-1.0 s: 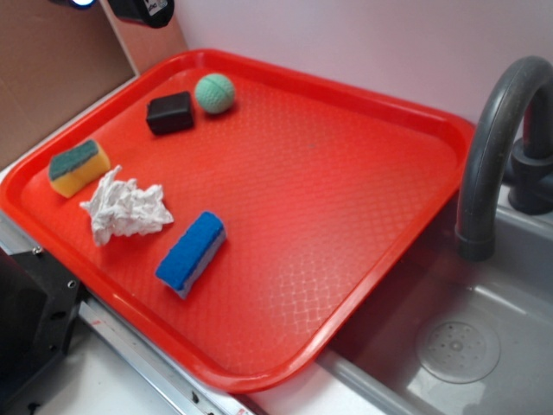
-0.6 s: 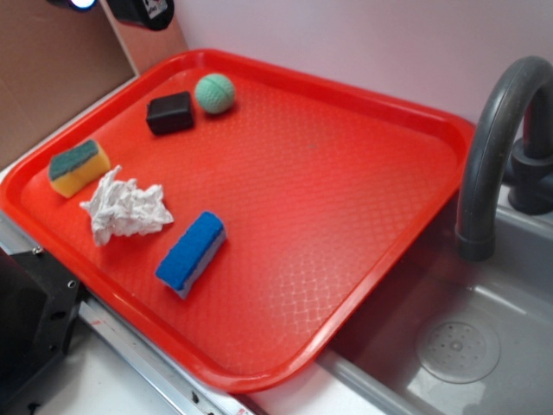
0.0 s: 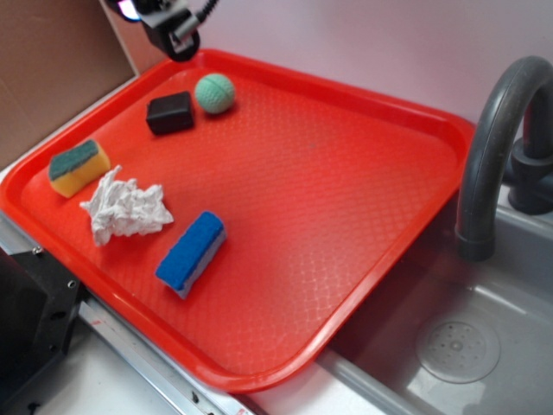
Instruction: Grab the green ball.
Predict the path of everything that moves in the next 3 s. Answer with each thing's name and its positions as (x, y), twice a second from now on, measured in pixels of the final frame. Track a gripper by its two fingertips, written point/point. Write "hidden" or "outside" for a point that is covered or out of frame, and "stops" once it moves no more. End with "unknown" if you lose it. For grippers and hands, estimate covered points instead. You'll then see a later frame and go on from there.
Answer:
green ball: (215, 94) (215, 94) (215, 94) (216, 94) (218, 94) (215, 88) (203, 55)
small black box: (170, 114) (170, 114) (170, 114) (170, 114) (170, 114) (168, 115) (160, 121)
black robot gripper: (184, 58)/(160, 34) (184, 80)/(163, 45) (202, 103)/(184, 65) (222, 120)/(206, 80) (228, 122)/(213, 85) (226, 112)/(211, 82) (221, 80)/(200, 52)

